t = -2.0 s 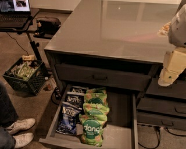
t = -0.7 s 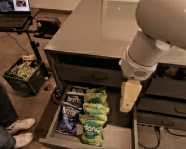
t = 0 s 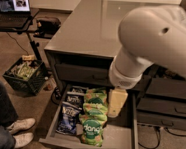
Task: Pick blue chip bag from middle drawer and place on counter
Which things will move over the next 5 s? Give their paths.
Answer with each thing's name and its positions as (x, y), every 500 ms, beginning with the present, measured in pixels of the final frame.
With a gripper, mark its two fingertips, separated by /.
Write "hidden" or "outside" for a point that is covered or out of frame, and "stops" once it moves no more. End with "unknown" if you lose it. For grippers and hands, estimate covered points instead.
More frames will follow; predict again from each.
robot gripper: (112, 116)/(113, 73) (98, 112)/(101, 77) (91, 112)/(95, 81) (86, 114)/(90, 84) (82, 114)/(86, 87) (79, 114)/(83, 89) (75, 114)/(81, 92) (74, 117)/(80, 95) (71, 119)/(77, 98) (69, 119)/(76, 99) (68, 119)/(75, 100)

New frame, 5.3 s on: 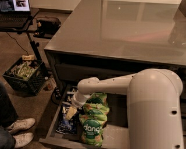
blue Kettle chip bag: (69, 118) (68, 119) (68, 119) (68, 119) (69, 119) (71, 118) (72, 115) (73, 113) (74, 111) (76, 105) (78, 100)
robot gripper: (67, 119)/(74, 101) (68, 117)/(73, 104) (69, 116)/(73, 106) (70, 115)/(72, 110) (71, 114)/(72, 111) (72, 114)/(73, 111) (73, 112)/(74, 110) (74, 110)/(75, 107) (75, 107)/(76, 105) (77, 102)/(78, 99) (79, 96)/(80, 93)

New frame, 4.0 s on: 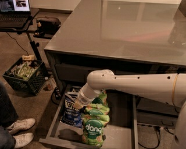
blue Kettle chip bag: (74, 111) (76, 105) (78, 100) (80, 94) (84, 87) (88, 81) (91, 75) (94, 69) (98, 60) (104, 50) (108, 42)
robot gripper: (75, 107)/(76, 105) (77, 102)/(78, 99) (79, 96)/(80, 93) (82, 90)/(83, 88) (86, 84)/(86, 81) (90, 78)/(90, 75) (95, 71)/(94, 68) (98, 65)/(97, 62) (103, 56)/(102, 53) (110, 45)/(109, 42) (113, 37)/(113, 34)

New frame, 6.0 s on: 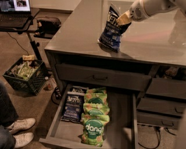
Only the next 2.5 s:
blue Kettle chip bag: (114, 29) (112, 29) (110, 29) (110, 29) (112, 32) (114, 35)
robot gripper: (118, 23)/(117, 20) (116, 22)/(116, 20) (115, 22)/(114, 19) (115, 22)/(114, 19) (111, 24)/(112, 20) (108, 27)/(110, 21)

